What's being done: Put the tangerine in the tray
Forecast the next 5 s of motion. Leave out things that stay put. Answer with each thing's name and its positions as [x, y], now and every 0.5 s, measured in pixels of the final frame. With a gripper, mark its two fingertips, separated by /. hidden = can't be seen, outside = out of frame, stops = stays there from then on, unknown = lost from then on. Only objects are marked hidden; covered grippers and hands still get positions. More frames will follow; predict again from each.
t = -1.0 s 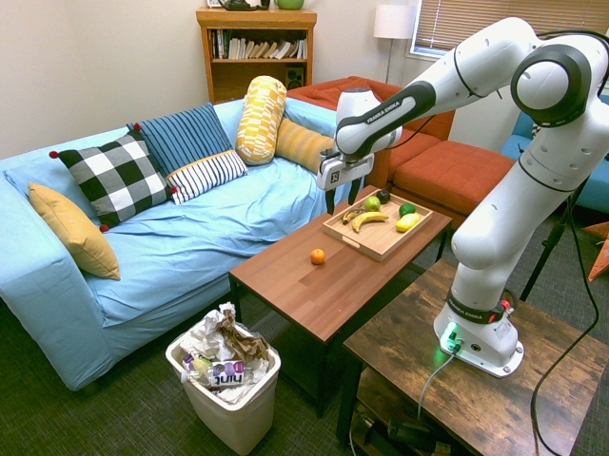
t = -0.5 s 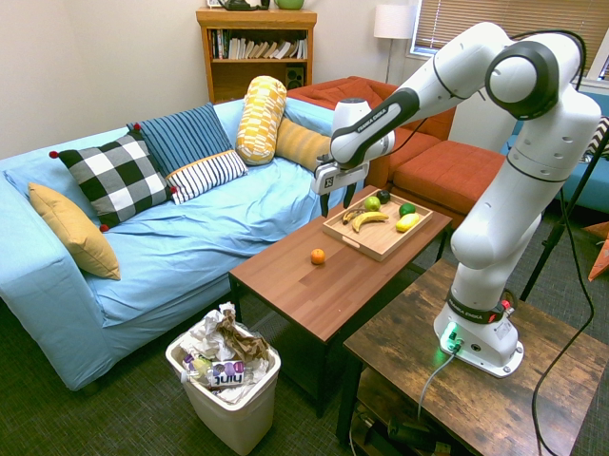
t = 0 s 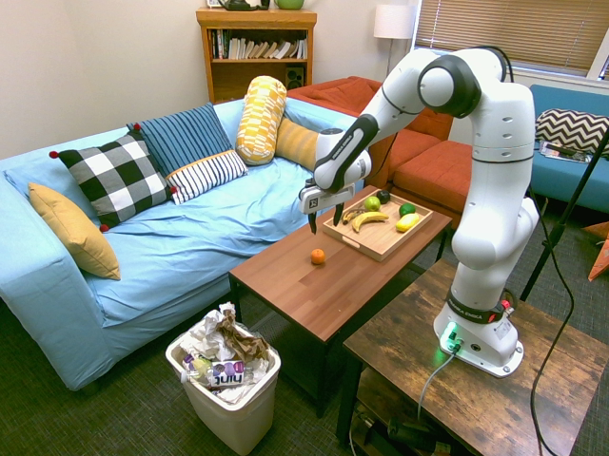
orange tangerine: [318, 256] [318, 256] [318, 256] [318, 256] [318, 256] [318, 253] [337, 211] [375, 220] [377, 224] [376, 228] [375, 232]
robot gripper: [314, 234]/[335, 226] [311, 245]/[332, 238] [309, 256]/[330, 248] [310, 258]/[327, 251] [311, 260]/[325, 254] [313, 257]/[325, 252] [331, 215]/[343, 210] [369, 223]/[382, 220] [370, 226]/[384, 224] [368, 230]/[383, 228] [367, 233]/[383, 231]

